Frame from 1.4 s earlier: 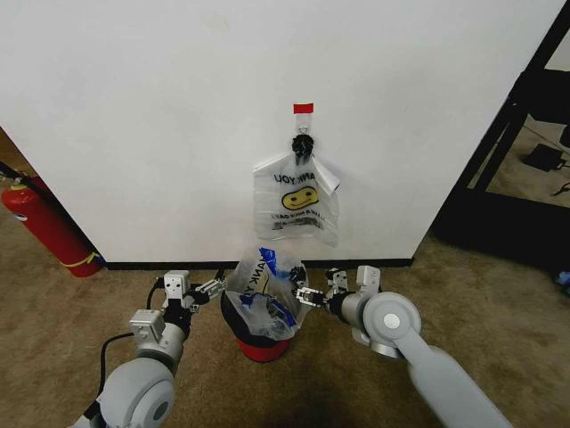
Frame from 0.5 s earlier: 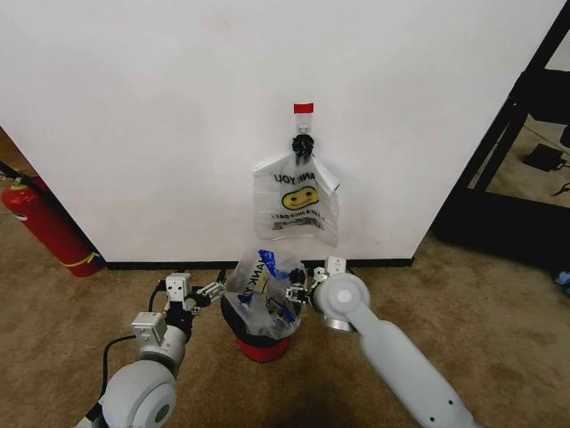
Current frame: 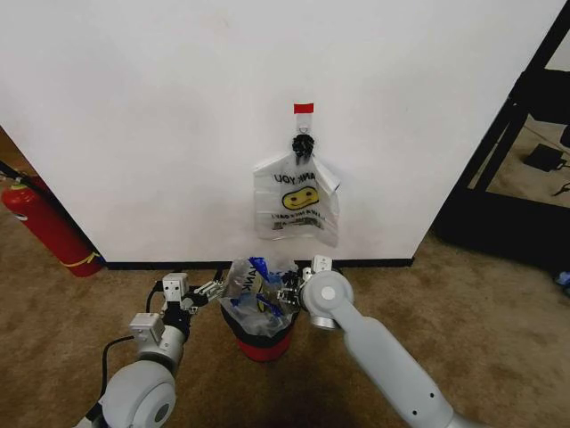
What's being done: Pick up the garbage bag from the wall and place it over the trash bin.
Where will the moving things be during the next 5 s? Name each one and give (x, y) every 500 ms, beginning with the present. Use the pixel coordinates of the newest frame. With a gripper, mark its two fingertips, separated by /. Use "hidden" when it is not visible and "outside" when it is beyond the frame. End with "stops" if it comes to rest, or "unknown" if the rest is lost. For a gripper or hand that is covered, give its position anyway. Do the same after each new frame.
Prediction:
clear plastic bag with blue tape: (259, 295) (259, 295) (259, 294) (262, 296) (278, 299) (296, 306) (310, 316) (313, 321) (316, 327) (321, 328) (321, 327)
red and black trash bin: (260, 317) (260, 317) (260, 317) (261, 317) (276, 314) (293, 317) (307, 327) (309, 331) (313, 335) (317, 336) (318, 336)
robot's left gripper: (183, 267)/(219, 266) (187, 267)/(223, 266) (187, 270)/(223, 269) (187, 274)/(224, 273) (189, 271)/(226, 272) (231, 252)/(268, 272) (272, 272)/(296, 314) (293, 274)/(312, 314) (295, 291)/(306, 326) (319, 296)/(327, 325) (327, 295)/(331, 310)
robot's right gripper: (312, 301)/(284, 296) (325, 307)/(296, 299) (308, 307)/(290, 301) (299, 305)/(296, 304) (303, 306)/(303, 305) (345, 319)/(344, 318) (344, 325)/(344, 325) (346, 327)/(346, 327) (347, 330)/(346, 330) (355, 334)/(355, 334) (354, 335)/(354, 335)

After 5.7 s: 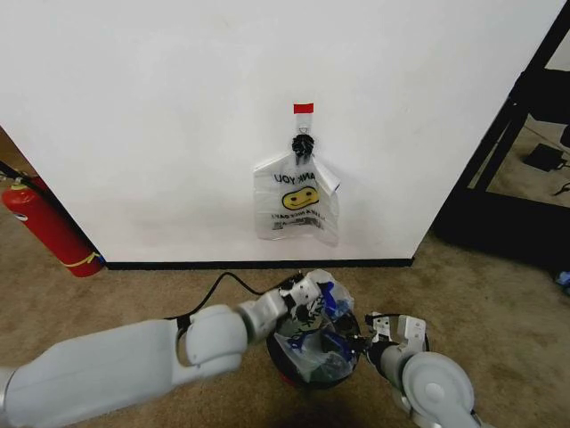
clear plastic bag with blue tape: (316, 325) (308, 322) (299, 318) (299, 322) (298, 322) (302, 324) (301, 325) (300, 325) (299, 323) (296, 323) (294, 326)
red and black trash bin: (313, 340) (305, 345) (305, 344) (305, 343) (305, 340) (307, 337) (305, 338) (304, 339) (301, 340) stops
robot's left gripper: (324, 283)/(324, 283) (286, 274)/(286, 274) (264, 288)/(264, 288) (249, 285)/(260, 292) (232, 250)/(262, 270) (259, 300)/(289, 334) (282, 315)/(309, 348) (274, 312)/(297, 340) (269, 297)/(290, 322) (258, 296)/(276, 316) (261, 313)/(267, 320)
robot's right gripper: (350, 334)/(349, 334) (343, 334)/(342, 334) (342, 332)/(342, 332) (340, 331)/(339, 331) (341, 333)/(341, 333) (342, 331)/(342, 331) (340, 331)/(339, 331) (339, 332)/(338, 332) (337, 333)/(336, 333) stops

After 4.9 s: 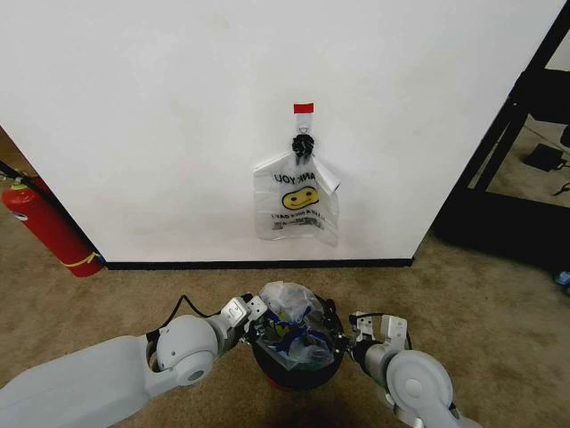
clear plastic bag with blue tape: (293, 325) (296, 327) (290, 330) (281, 317) (273, 304) (270, 301) (270, 301) (271, 301) (276, 300) stops
red and black trash bin: (297, 342) (299, 350) (293, 347) (283, 334) (273, 322) (271, 320) (272, 320) (274, 315) (279, 304) (285, 293) (292, 295)
robot's left gripper: (259, 311)/(268, 321) (264, 324)/(268, 328) (255, 317)/(256, 319) (240, 299)/(242, 300) (242, 286)/(244, 287) (243, 288)/(245, 289) (245, 290)/(246, 291) (244, 284)/(246, 284) (248, 272)/(250, 273) (253, 268)/(255, 268) (261, 271)/(263, 272)
robot's right gripper: (333, 333)/(333, 333) (335, 333)/(333, 332) (346, 330)/(327, 328) (371, 312)/(338, 317) (317, 306)/(292, 330) (299, 307)/(284, 323) (295, 316)/(292, 319) (290, 324)/(290, 324) (277, 349)/(277, 349) (265, 370)/(265, 370) (242, 370)/(242, 370)

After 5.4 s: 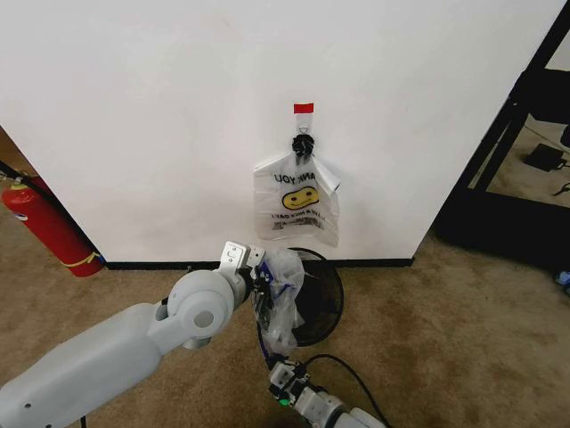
clear plastic bag with blue tape: (277, 300) (268, 300) (261, 300) (264, 304) (266, 307) (268, 310) (276, 312) (283, 301) (285, 300) (284, 303) (286, 309)
red and black trash bin: (297, 297) (288, 296) (277, 291) (280, 294) (281, 296) (281, 298) (281, 301) (277, 294) (275, 296) (274, 300) (277, 306)
robot's left gripper: (264, 271)/(266, 271) (252, 271)/(254, 271) (247, 268)/(248, 268) (248, 269)/(250, 270) (249, 271)/(250, 272) (250, 272)/(252, 273) (249, 275)/(251, 276) (243, 269)/(245, 270) (241, 268)/(243, 268) (242, 272)/(244, 273) (250, 278)/(252, 279)
robot's right gripper: (267, 360)/(266, 360) (289, 347)/(283, 355) (330, 311)/(304, 331) (321, 305)/(292, 313) (302, 296)/(282, 296) (297, 294)/(291, 294) (308, 292)/(308, 292) (331, 284)/(331, 284) (342, 285)/(342, 285) (351, 268)/(339, 276) (344, 267)/(321, 304)

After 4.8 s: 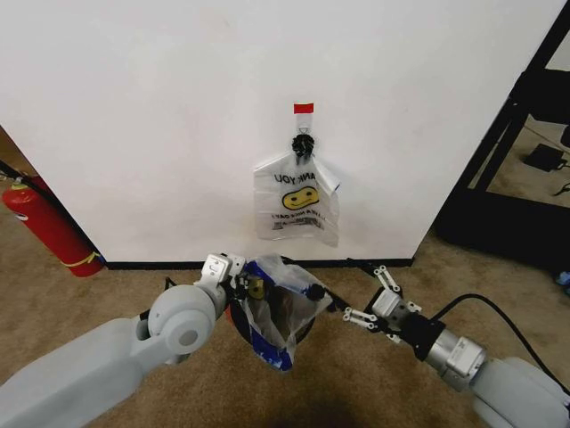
clear plastic bag with blue tape: (281, 306) (294, 315) (294, 318) (295, 319) (296, 319) (302, 313) (302, 312) (301, 313) (300, 311) (294, 305) (288, 299)
red and black trash bin: (273, 302) (284, 311) (288, 315) (290, 315) (289, 317) (293, 316) (296, 312) (299, 311) (296, 309) (286, 303) (275, 296)
robot's left gripper: (241, 273)/(242, 273) (258, 283)/(259, 284) (261, 286)/(262, 287) (263, 285)/(265, 286) (261, 287)/(262, 287) (264, 281)/(265, 282) (263, 272)/(265, 273) (267, 270)/(269, 271) (265, 272)/(266, 273) (243, 265)/(245, 266) (247, 264)/(249, 265)
robot's right gripper: (355, 265)/(336, 287) (327, 288)/(315, 328) (300, 289)/(295, 312) (305, 300)/(304, 302) (308, 284)/(308, 284) (333, 250)/(333, 250) (347, 264)/(347, 264) (357, 283)/(357, 283) (364, 279)/(356, 284) (372, 284)/(347, 294) (345, 301)/(318, 301)

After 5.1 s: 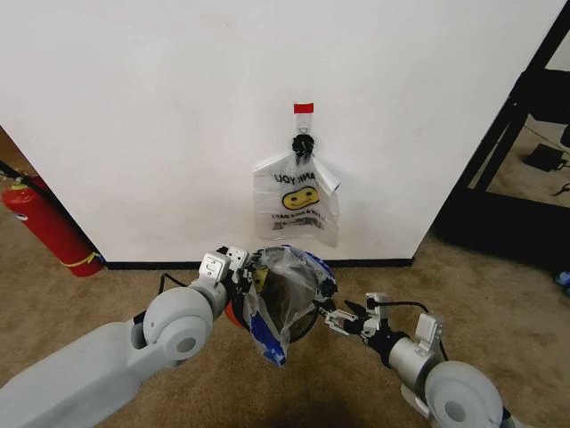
clear plastic bag with blue tape: (287, 298) (289, 302) (291, 305) (291, 303) (292, 299) (295, 292) (297, 284) (297, 279) (282, 280) (299, 296) (309, 306)
red and black trash bin: (273, 295) (277, 301) (280, 305) (280, 302) (280, 298) (280, 294) (280, 290) (281, 286) (266, 288) (285, 301) (297, 309)
robot's left gripper: (247, 264)/(249, 265) (251, 267)/(253, 268) (255, 270)/(257, 271) (256, 270)/(258, 271) (249, 257)/(250, 258) (243, 253)/(245, 253) (253, 255)/(255, 256) (249, 253)/(251, 254) (237, 257)/(239, 258) (261, 274)/(262, 275) (262, 271)/(264, 272)
robot's right gripper: (343, 301)/(317, 301) (334, 310)/(308, 309) (325, 312)/(309, 311) (319, 314)/(318, 313) (326, 314)/(326, 314) (335, 315)/(335, 315) (330, 315)/(330, 315) (339, 312)/(332, 312) (376, 284)/(356, 285) (365, 270)/(348, 272) (357, 275)/(350, 275)

